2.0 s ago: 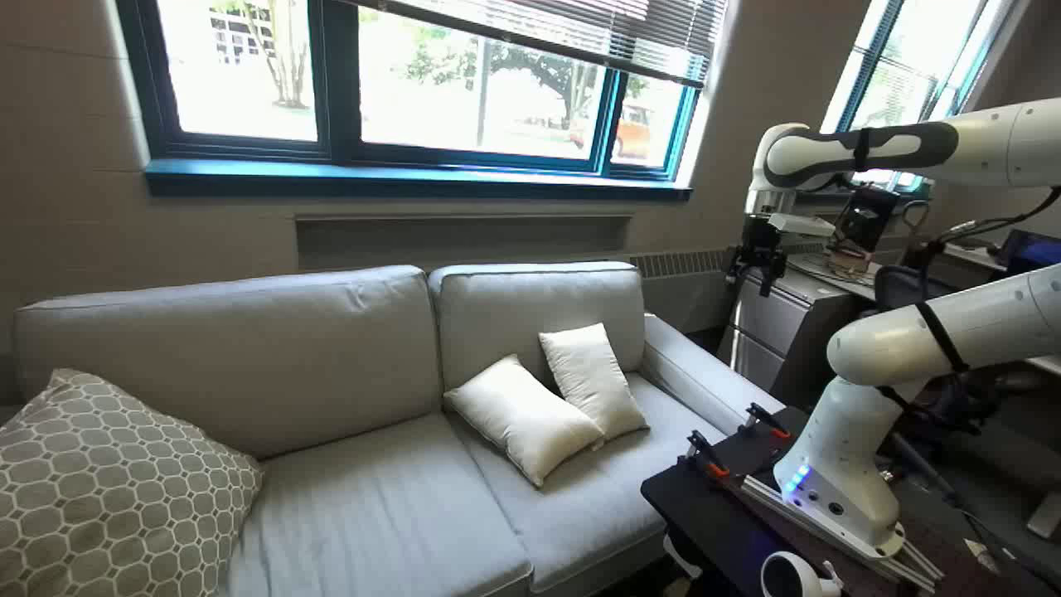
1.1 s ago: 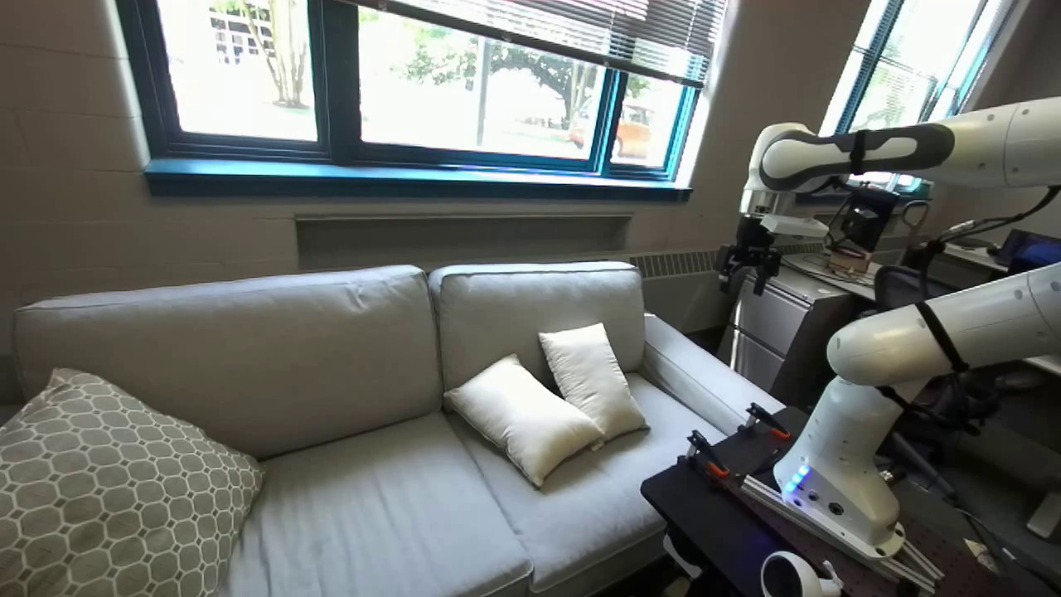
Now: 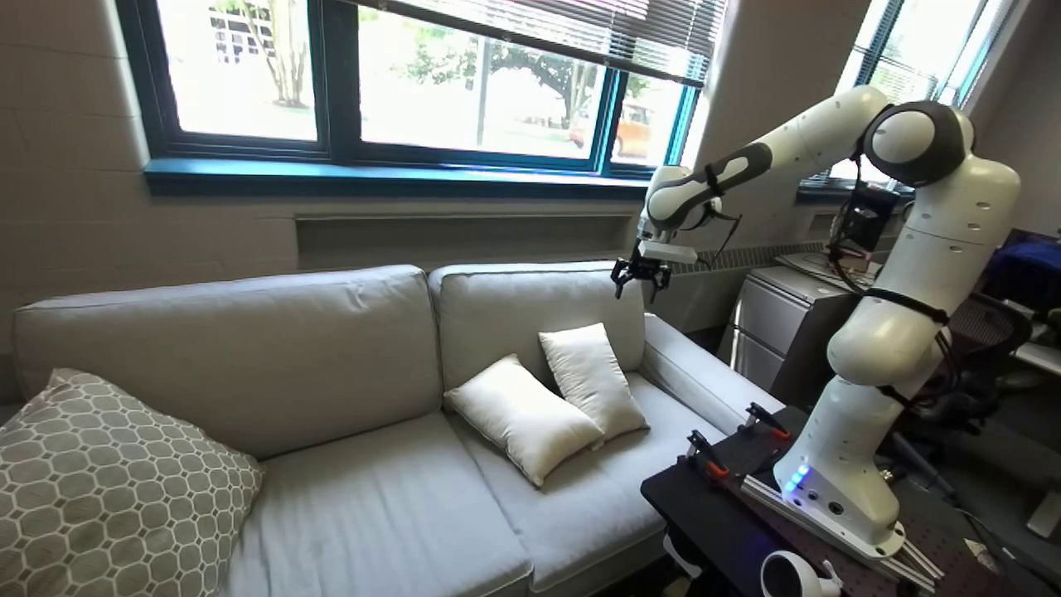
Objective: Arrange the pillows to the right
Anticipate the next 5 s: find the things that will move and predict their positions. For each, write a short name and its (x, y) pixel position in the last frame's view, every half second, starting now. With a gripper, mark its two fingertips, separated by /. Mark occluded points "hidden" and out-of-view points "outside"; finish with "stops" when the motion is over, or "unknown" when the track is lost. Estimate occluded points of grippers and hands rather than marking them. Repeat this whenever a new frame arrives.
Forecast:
gripper: (650, 301)/(620, 297) (647, 301)/(617, 297) (630, 309)/(601, 304) (610, 309)/(583, 305) (597, 321)/(570, 321) (595, 326)/(568, 328) (592, 334)/(565, 333) (579, 354)/(554, 349) (588, 358)/(564, 357) (596, 351)/(580, 352) (594, 349)/(592, 350)

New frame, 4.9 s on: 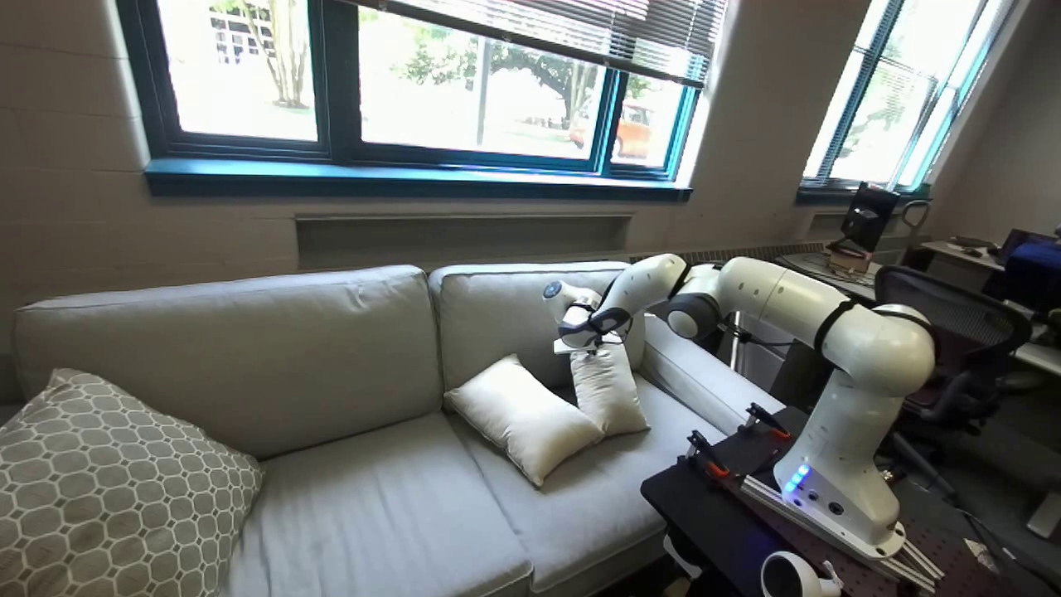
gripper: (595, 349)/(590, 350) (600, 349)/(599, 349) (627, 352)/(626, 351) (617, 360)/(609, 358) (604, 354)/(582, 349) (600, 353)/(578, 349) (599, 363)/(576, 360) (609, 374)/(586, 372) (617, 380)/(594, 378) (616, 382)/(600, 381) (611, 383)/(606, 382)

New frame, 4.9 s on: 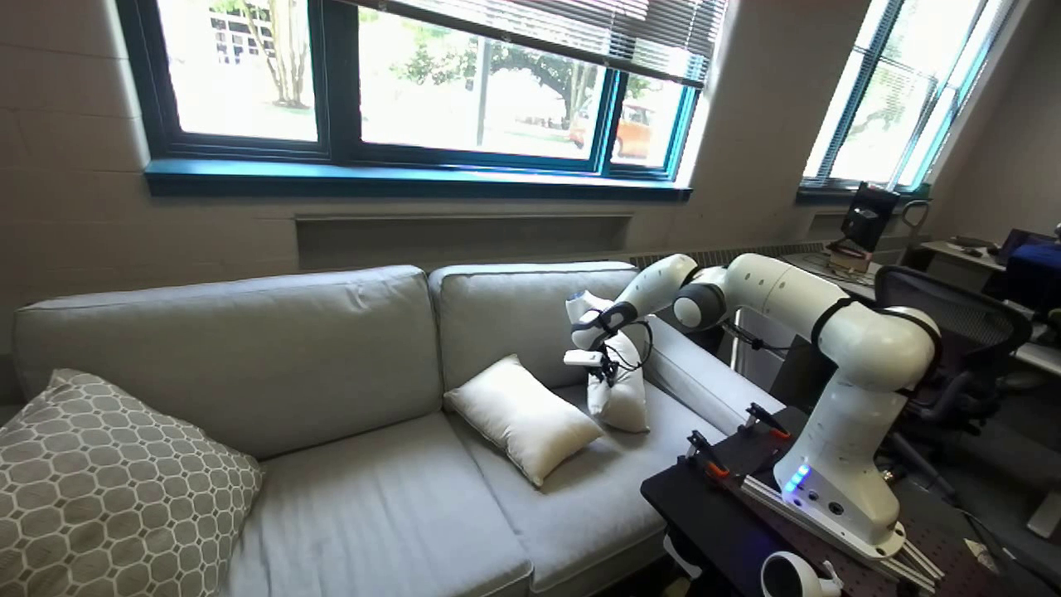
small white pillow: (617, 381) (618, 379) (618, 368) (631, 367) (643, 367) (654, 368) (666, 370) (675, 372) stops
gripper: (612, 383)/(604, 382) (611, 374)/(610, 374) (613, 347)/(613, 347) (625, 334)/(624, 333) (659, 348)/(658, 348) (696, 357)/(695, 357) (700, 359)/(699, 358) (709, 361)/(700, 357) (720, 354)/(701, 346) (720, 345)/(702, 335) (691, 321)/(675, 308)

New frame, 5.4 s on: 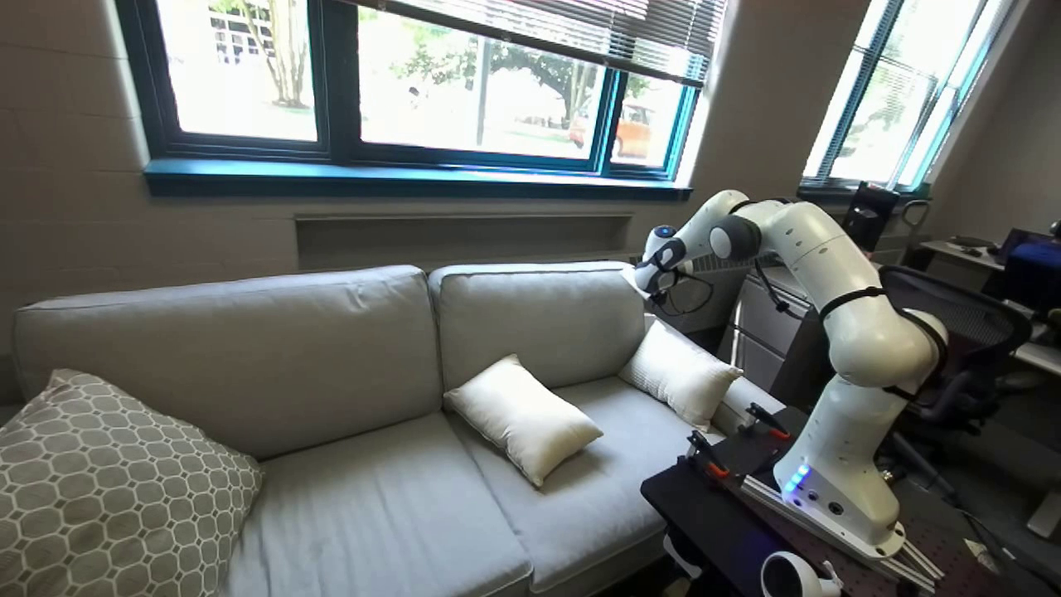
gripper: (655, 306)/(639, 290) (621, 306)/(604, 291) (625, 307)/(607, 291) (624, 311)/(606, 296) (618, 325)/(602, 310) (596, 331)/(583, 319) (572, 337)/(562, 327) (571, 341)/(561, 332) (564, 366)/(559, 360) stops

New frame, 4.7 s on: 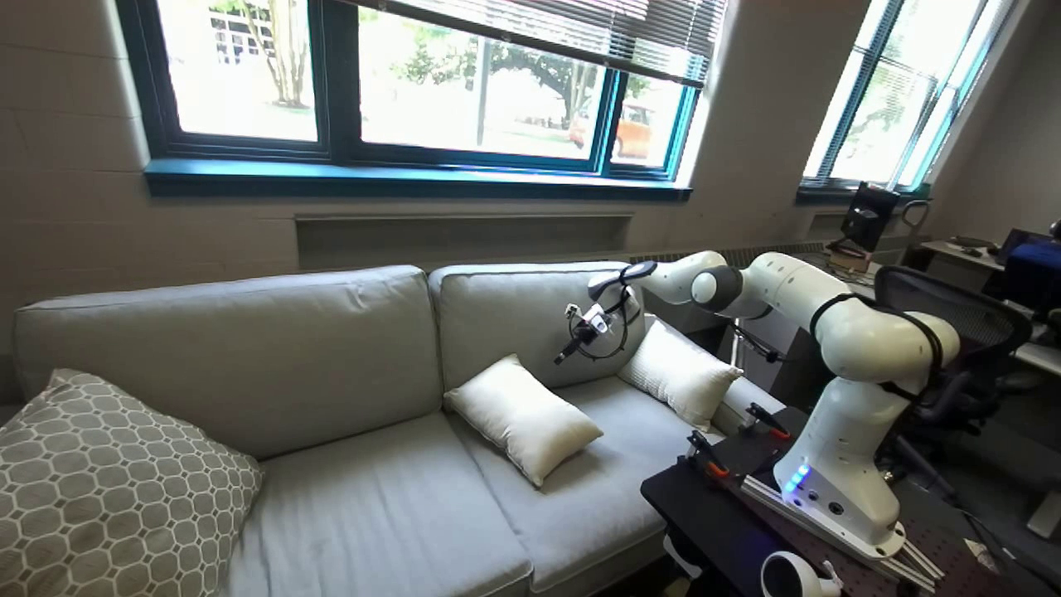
small cream pillow: (522, 418) (522, 418) (522, 418) (522, 418) (522, 418) (522, 418) (521, 420) (520, 423) (519, 421) (522, 417) (546, 409)
gripper: (557, 364)/(556, 364) (556, 366)/(557, 365) (558, 372)/(561, 374) (569, 393)/(576, 396) (564, 408)/(571, 414) (565, 408)/(572, 413) (557, 418)/(564, 423) (551, 435)/(555, 438) (551, 426)/(552, 427) (550, 415)/(550, 415) (558, 401)/(558, 401)

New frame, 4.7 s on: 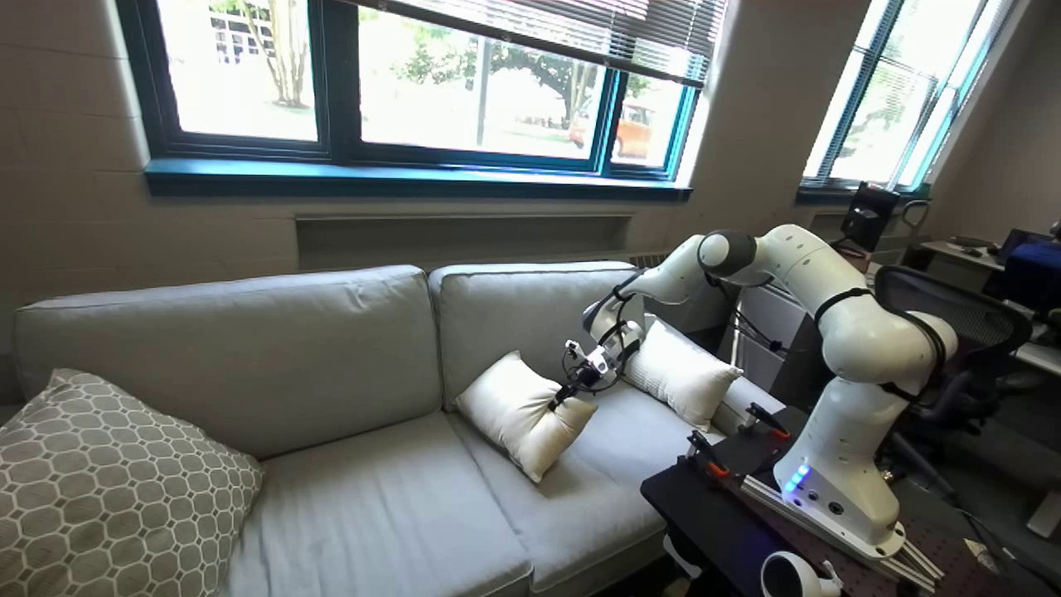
small cream pillow: (524, 415) (565, 405) (605, 395) (643, 387) (639, 388) (633, 378) (632, 366) (632, 365) (631, 371) (635, 375) (639, 379)
gripper: (550, 409)/(550, 409) (570, 387)/(570, 387) (613, 365)/(613, 365) (649, 381)/(649, 381) (643, 382)/(643, 382) (640, 375)/(640, 375) (640, 358)/(640, 358) (647, 361)/(647, 361) (649, 368)/(649, 368) stops

